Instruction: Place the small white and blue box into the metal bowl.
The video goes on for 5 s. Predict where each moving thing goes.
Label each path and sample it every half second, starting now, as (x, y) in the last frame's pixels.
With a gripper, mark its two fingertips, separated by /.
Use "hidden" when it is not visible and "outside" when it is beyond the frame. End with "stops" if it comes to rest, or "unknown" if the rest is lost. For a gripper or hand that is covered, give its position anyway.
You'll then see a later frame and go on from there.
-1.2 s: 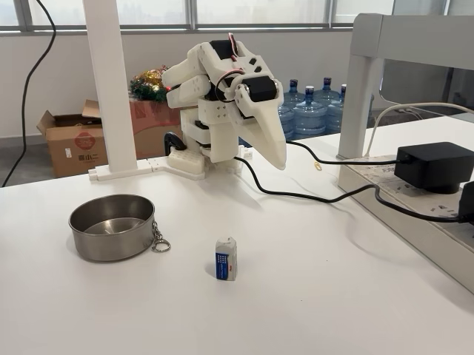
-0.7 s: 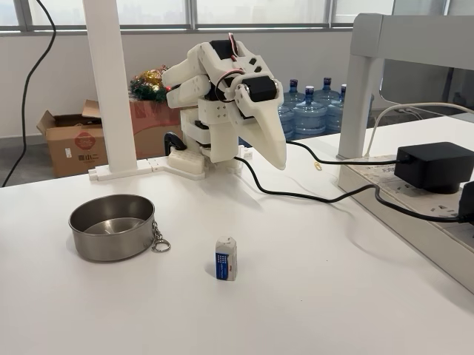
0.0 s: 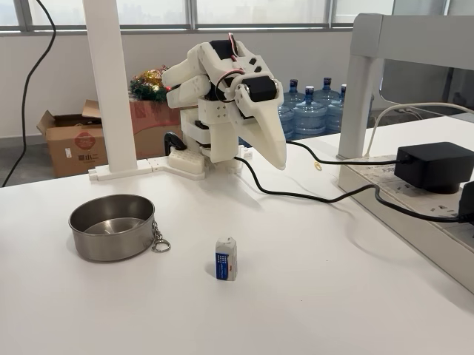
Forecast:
gripper: (279, 165)/(279, 165) (279, 165)/(279, 165) (279, 165)/(279, 165) (265, 175)/(265, 175) (255, 180)/(254, 180) (223, 200)/(223, 200) (223, 205)/(223, 205) (232, 206)/(191, 208) (251, 225)/(204, 231) (248, 252)/(198, 258) (238, 255)/(187, 260)

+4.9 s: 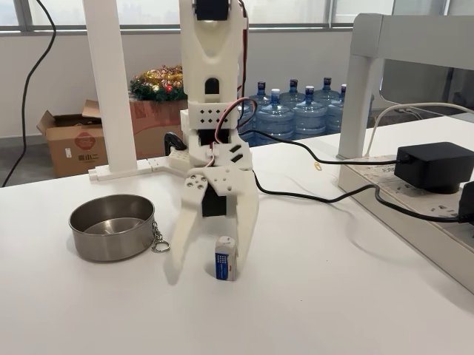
small white and blue box: (226, 259) (226, 259) (228, 251) (197, 212) (170, 213) (144, 224) (129, 231) stops
gripper: (238, 255)/(187, 260) (238, 256)/(212, 258) (238, 254)/(230, 255) (214, 220)/(206, 221) (130, 190)/(123, 190) (111, 190)/(97, 188) (147, 178)/(143, 178) (262, 151)/(262, 151) (293, 160)/(293, 160) (274, 167)/(274, 167) (273, 167)/(273, 167)

